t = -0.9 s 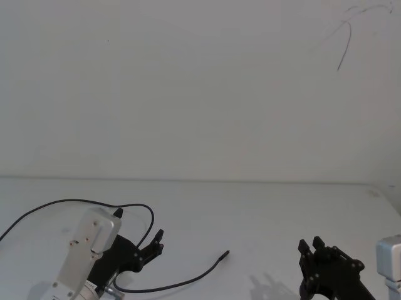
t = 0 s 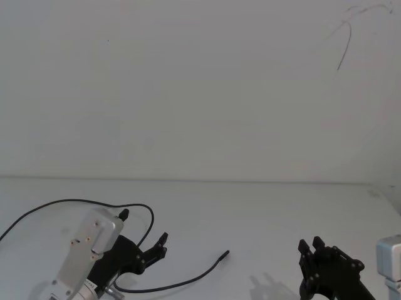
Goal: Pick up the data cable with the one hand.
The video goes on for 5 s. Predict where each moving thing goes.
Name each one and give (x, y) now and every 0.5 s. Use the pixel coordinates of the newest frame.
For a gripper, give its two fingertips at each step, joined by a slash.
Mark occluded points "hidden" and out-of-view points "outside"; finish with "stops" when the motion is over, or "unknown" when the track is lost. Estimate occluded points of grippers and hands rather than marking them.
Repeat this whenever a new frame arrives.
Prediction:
left gripper: (127, 210)/(166, 234) (143, 222)/(177, 253) (152, 235)/(182, 269) (157, 246)/(185, 283) (162, 256)/(187, 295) (164, 261)/(190, 297) (167, 259)/(191, 297) (170, 258)/(189, 296) (171, 264)/(185, 296) (174, 273)/(180, 289) (174, 278)/(177, 283)

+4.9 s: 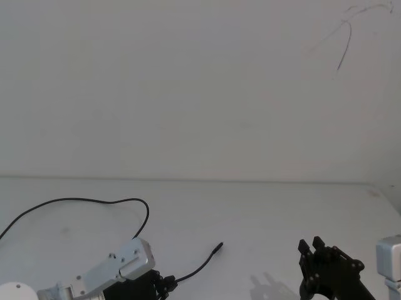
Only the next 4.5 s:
black data cable: (115, 238) (117, 239) (109, 247) (101, 255) (95, 260) stops
black electric screwdriver: (312, 279) (312, 279) (306, 273) (299, 267) (280, 258) (245, 247) (231, 246) (225, 244) (222, 245) (220, 247)
left gripper: (174, 278)/(177, 283) (174, 275)/(177, 282) (153, 285)/(156, 289) (133, 294)/(135, 296) (119, 299)/(121, 299) stops
right gripper: (302, 241)/(316, 238) (302, 241)/(316, 238) (296, 235)/(311, 232) (290, 229)/(305, 226) (274, 219)/(288, 216) (242, 205)/(255, 202) (227, 207)/(240, 203) (222, 206)/(234, 203) (220, 209)/(231, 205) (218, 212)/(229, 208)

